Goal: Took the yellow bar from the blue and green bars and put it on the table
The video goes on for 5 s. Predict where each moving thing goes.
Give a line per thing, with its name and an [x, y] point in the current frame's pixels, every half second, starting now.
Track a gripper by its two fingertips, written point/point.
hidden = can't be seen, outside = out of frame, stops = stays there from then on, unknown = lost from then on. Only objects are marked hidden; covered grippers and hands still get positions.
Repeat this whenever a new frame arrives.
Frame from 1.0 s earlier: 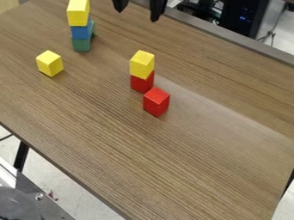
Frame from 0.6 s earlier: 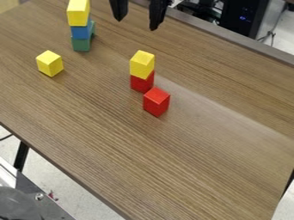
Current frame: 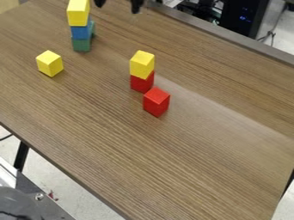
yellow bar: [79, 11] [79, 11] [79, 11] [79, 11] [79, 11] [79, 11] [79, 11] [79, 7] [107, 2] [145, 19] [185, 50]
black robot gripper: [99, 7]/[135, 13] [80, 3]/[114, 6] [70, 0]/[104, 2] [64, 0]/[97, 2] [62, 2]/[94, 5] [60, 4]/[92, 8] [64, 13]/[89, 15] [66, 11]/[88, 13] outside outside [172, 53]/[195, 61]

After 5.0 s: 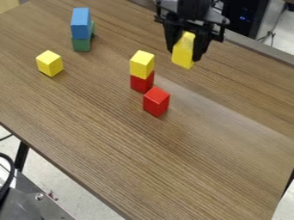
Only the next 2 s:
yellow bar: [185, 50] [194, 77] [195, 95] [195, 99] [196, 103]
black robot gripper: [172, 53]/[195, 61] [181, 80]/[206, 87] [182, 99]/[206, 105] [183, 102]/[206, 110] [183, 105]/[205, 114]

